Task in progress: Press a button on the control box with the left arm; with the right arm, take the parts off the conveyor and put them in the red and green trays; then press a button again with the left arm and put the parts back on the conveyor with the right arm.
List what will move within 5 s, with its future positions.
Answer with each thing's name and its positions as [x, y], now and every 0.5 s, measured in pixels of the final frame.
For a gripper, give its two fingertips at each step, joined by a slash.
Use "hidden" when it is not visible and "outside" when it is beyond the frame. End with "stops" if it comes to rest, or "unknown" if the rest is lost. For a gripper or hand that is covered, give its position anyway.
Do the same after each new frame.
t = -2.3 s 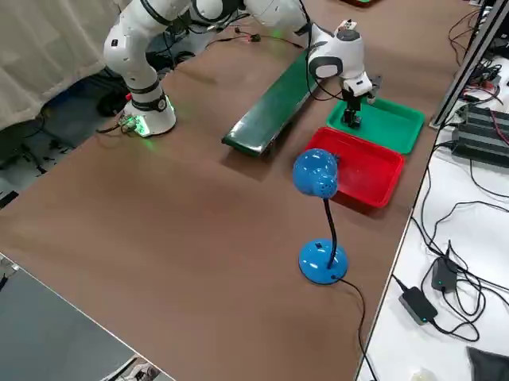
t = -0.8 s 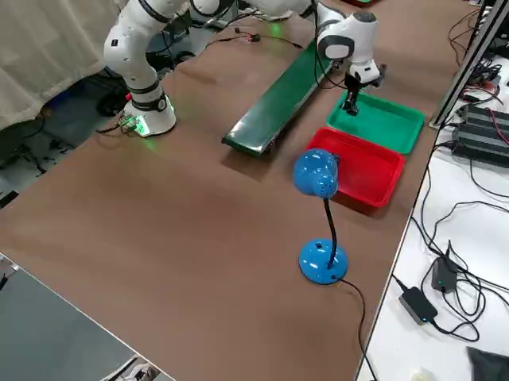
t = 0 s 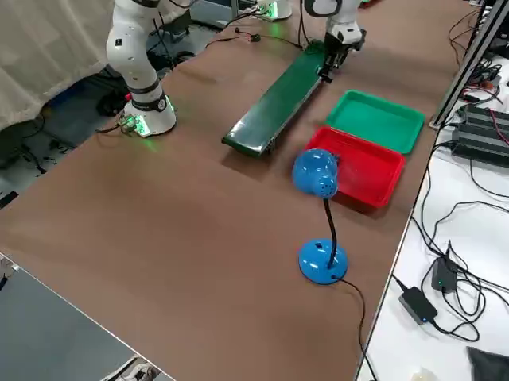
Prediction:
green push-button part: [325, 75] [314, 79] [310, 76] [308, 72] [305, 72] [303, 73] stops
robot's right gripper: [324, 79]/[327, 73] [312, 85]/[315, 79] [310, 79]/[313, 73] [307, 77]/[310, 71] [305, 76]/[308, 70] [303, 76]/[306, 70] [303, 76]/[306, 70] [304, 76]/[308, 69] [307, 75]/[314, 62] [329, 75]/[334, 60] [339, 101]/[342, 86]

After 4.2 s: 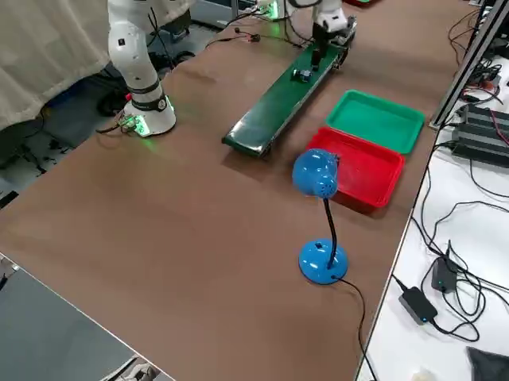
red push-button part: [329, 158] [329, 158] [329, 158] [329, 158] [329, 158] [329, 158] [329, 158] [330, 153] [326, 142] [312, 131] [284, 128]
robot's right gripper: [315, 71]/[322, 58] [331, 86]/[335, 72] [344, 117]/[346, 101] [347, 150]/[348, 134] [345, 159]/[346, 144] [335, 167]/[336, 151] [330, 168]/[331, 153] [330, 162]/[330, 156] [331, 150]/[331, 144] [315, 128]/[315, 122] [283, 133]/[285, 126]

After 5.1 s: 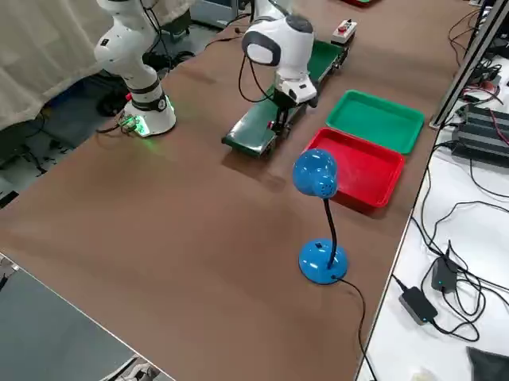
red push-button part: [278, 127] [273, 124] [268, 123] [267, 126] [266, 129] stops
robot's right gripper: [279, 134]/[280, 128] [270, 126]/[271, 120] [270, 129]/[270, 123] [268, 132]/[269, 126] [267, 132]/[268, 126] [267, 133]/[268, 124] [286, 124]/[287, 108] [309, 78]/[312, 61] [318, 56]/[325, 39] [307, 49]/[323, 30] [304, 47]/[321, 28]

